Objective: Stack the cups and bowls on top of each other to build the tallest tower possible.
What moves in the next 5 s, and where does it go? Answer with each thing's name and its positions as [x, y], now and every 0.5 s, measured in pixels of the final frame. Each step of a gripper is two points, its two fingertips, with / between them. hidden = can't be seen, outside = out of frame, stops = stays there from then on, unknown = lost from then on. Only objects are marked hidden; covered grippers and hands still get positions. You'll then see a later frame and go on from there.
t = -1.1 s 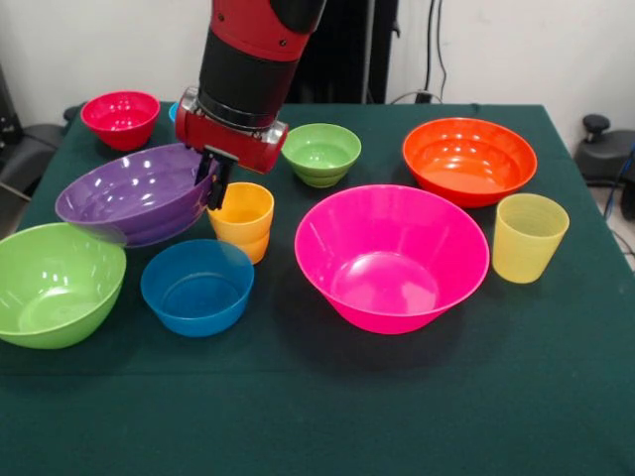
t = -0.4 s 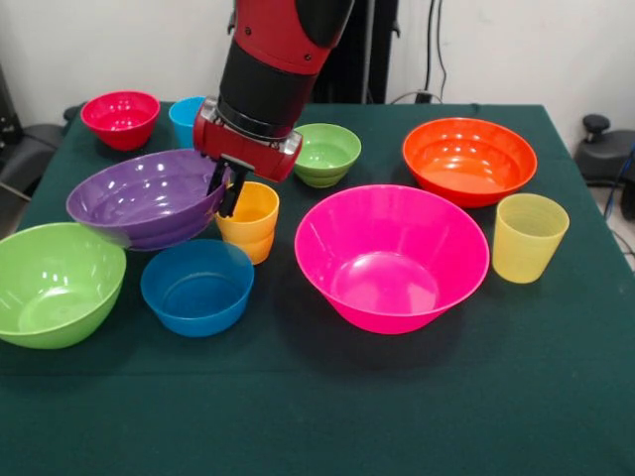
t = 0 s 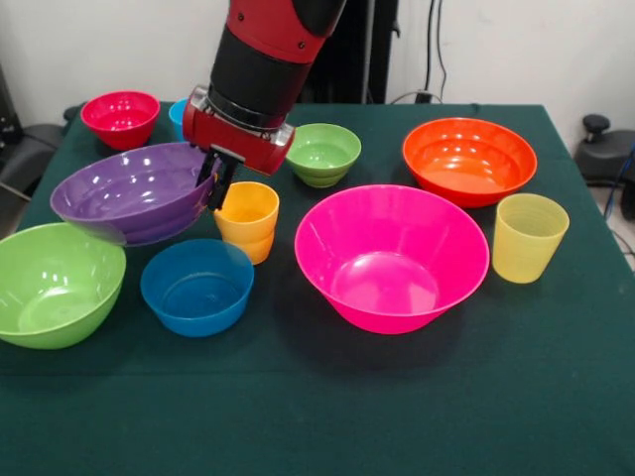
purple bowl: [133, 193] [117, 168] [112, 175] [133, 233] [163, 257] [184, 254] [192, 245] [178, 238] [169, 234] [173, 236] [175, 244]
gripper: [210, 207]/[210, 207] [198, 183]/[198, 183] [190, 192]/[190, 192] [220, 259]/[220, 259] [242, 286]/[242, 286] [263, 279]/[263, 279] [269, 268]/[269, 268] [249, 263]/[249, 263] [241, 265]/[241, 265] [243, 267]/[243, 267] [242, 278]/[242, 278]

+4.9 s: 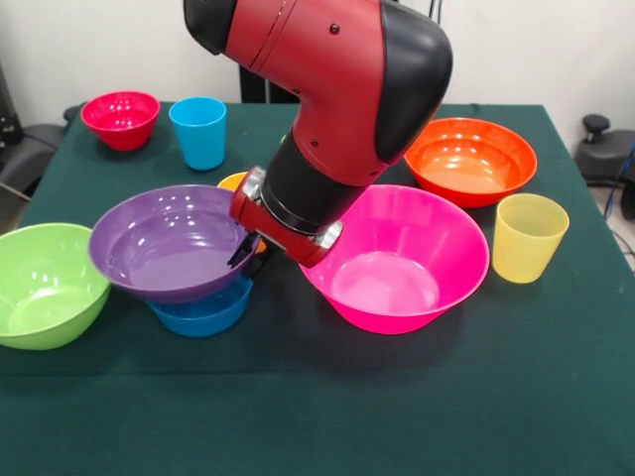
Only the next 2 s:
purple bowl: [175, 243] [177, 252] [184, 260] [191, 263] [191, 261]
gripper: [242, 276]/[242, 276] [244, 287]/[244, 287] [252, 302]/[252, 302] [254, 306]/[254, 306] [271, 317]/[239, 296]

